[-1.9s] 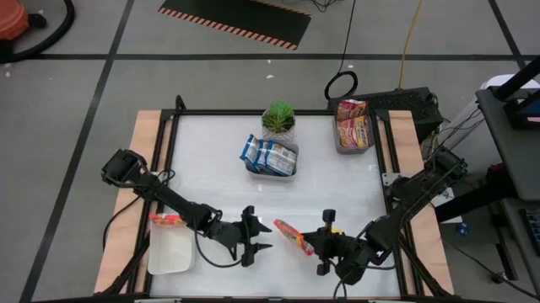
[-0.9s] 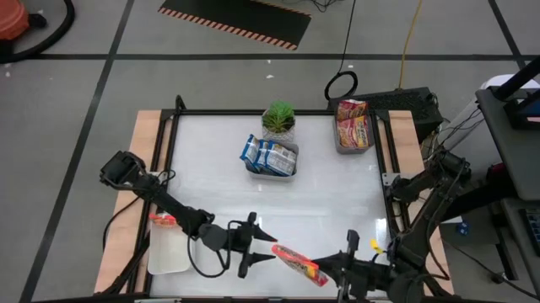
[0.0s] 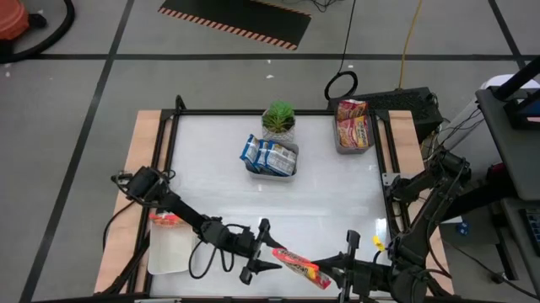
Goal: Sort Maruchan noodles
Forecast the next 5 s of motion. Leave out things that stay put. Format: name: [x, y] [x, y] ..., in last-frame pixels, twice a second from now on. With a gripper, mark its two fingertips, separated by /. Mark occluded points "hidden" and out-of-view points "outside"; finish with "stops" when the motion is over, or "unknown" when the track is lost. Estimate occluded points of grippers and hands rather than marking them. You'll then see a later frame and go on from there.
orange Maruchan noodle packet: [301, 268] [294, 269] [293, 270] [291, 275] [257, 249] [223, 224] [202, 218] [178, 236] [170, 248] [166, 251] [162, 253]
robot's left gripper: [287, 252]/[281, 268] [290, 260]/[283, 277] [289, 264]/[283, 276] [288, 267]/[284, 277] [271, 251]/[268, 261] [220, 216]/[217, 224] [197, 209]/[196, 217] [172, 226]/[172, 234] [168, 242]/[168, 250] [170, 246]/[169, 255] [153, 248]/[153, 256]
robot's right gripper: [312, 263]/[312, 263] [305, 262]/[305, 262] [303, 260]/[303, 260] [306, 263]/[307, 261] [335, 273]/[338, 264] [358, 277]/[361, 268] stops

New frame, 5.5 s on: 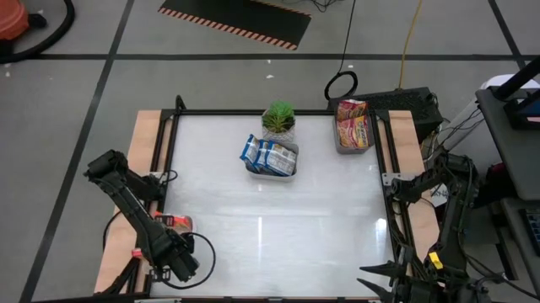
robot's left gripper: [156, 246]/[155, 254] [161, 244]/[159, 257] [152, 244]/[153, 259] [182, 212]/[182, 226] [237, 207]/[235, 214] [260, 176]/[260, 178] [254, 177]/[254, 179] [247, 167]/[247, 170] [241, 170]/[241, 173] [228, 166]/[228, 168] [220, 165]/[220, 167]
robot's right gripper: [359, 277]/[361, 268] [359, 278]/[361, 268] [356, 276]/[359, 267] [351, 257]/[351, 256] [345, 238]/[345, 238] [336, 231]/[336, 231] [341, 217]/[341, 217] [332, 208]/[332, 208] [325, 205]/[325, 205] [328, 197]/[328, 197] [336, 189]/[336, 189]

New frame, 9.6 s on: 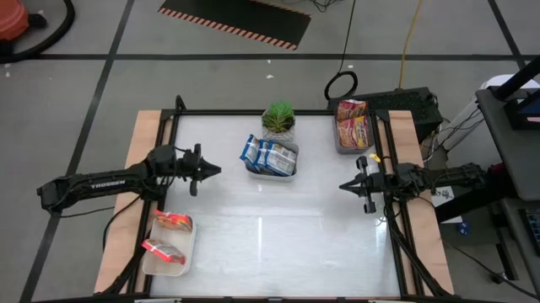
robot's left gripper: [221, 170]/[221, 172] [222, 171]/[221, 173] [222, 172]/[222, 174] [221, 170]/[221, 172] [220, 170]/[220, 172] [220, 177]/[219, 179] [220, 185]/[219, 187] [218, 195]/[217, 197] [213, 210]/[212, 212] [215, 201]/[214, 204] [210, 189]/[209, 191]

